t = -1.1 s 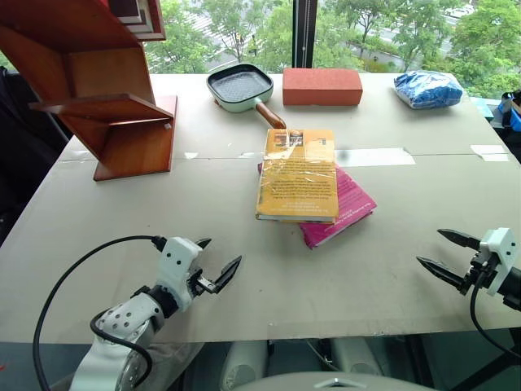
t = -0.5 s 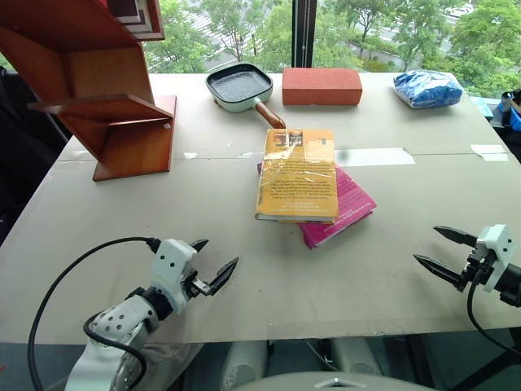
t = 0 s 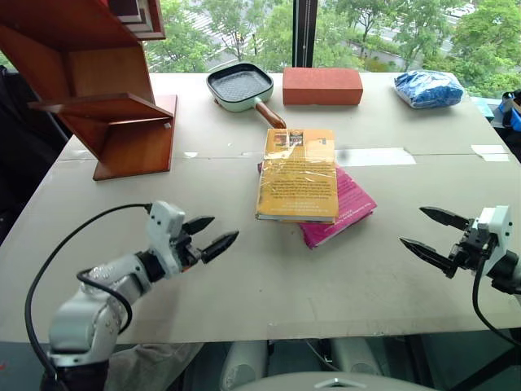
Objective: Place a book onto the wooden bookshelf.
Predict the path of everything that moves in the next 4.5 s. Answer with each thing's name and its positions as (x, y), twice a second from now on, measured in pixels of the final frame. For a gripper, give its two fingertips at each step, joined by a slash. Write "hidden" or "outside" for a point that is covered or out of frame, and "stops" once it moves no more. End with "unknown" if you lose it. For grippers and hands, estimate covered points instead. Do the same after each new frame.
yellow book: (298, 174) (299, 173) (300, 172) (296, 126) (244, 62) (171, 57) (112, 73) (92, 81) stops
left gripper: (215, 218)/(239, 231) (242, 199)/(257, 204) (272, 196)/(280, 194) (270, 162)/(274, 159) (206, 90)/(211, 86) (134, 68)/(137, 60) (82, 80)/(86, 69) (90, 116)/(95, 103) (171, 181)/(189, 186) (226, 235)/(252, 253)
right gripper: (419, 209)/(399, 238) (413, 195)/(392, 229) (409, 187)/(387, 225) (407, 176)/(385, 216) (401, 139)/(380, 177) (393, 119)/(374, 157) (388, 109)/(370, 149) (385, 124)/(368, 163) (390, 174)/(371, 208) (401, 218)/(381, 247)

